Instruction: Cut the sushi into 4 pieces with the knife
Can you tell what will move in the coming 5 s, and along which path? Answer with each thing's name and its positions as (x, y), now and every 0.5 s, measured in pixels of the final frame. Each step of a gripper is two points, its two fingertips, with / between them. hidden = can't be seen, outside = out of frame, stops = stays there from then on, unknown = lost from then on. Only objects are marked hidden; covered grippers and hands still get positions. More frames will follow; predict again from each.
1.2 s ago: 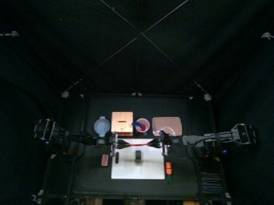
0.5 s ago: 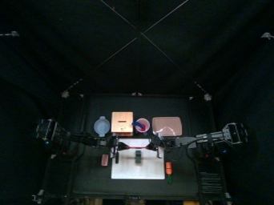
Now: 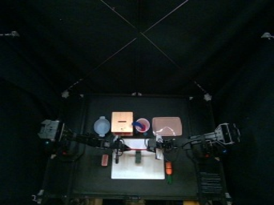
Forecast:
red knife: (137, 149) (137, 151) (137, 151) (137, 153) (137, 154) (137, 155) stops
left gripper: (131, 149)/(131, 150) (130, 150)/(130, 152) (130, 150)/(130, 152) (130, 151)/(130, 153) (130, 153)/(130, 155) (131, 153)/(131, 155) (131, 154)/(131, 155) stops
right gripper: (146, 149)/(146, 150) (146, 150)/(146, 152) (146, 150)/(146, 152) (145, 151)/(145, 153) (144, 153)/(144, 155) (144, 153)/(144, 155) (144, 154)/(144, 155) (145, 154)/(145, 156) stops

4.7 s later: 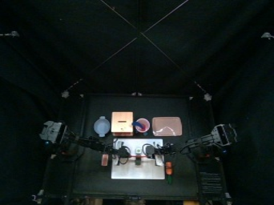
sushi piece: (138, 157) (138, 157) (138, 156) (138, 156) (138, 154) (138, 152) stops

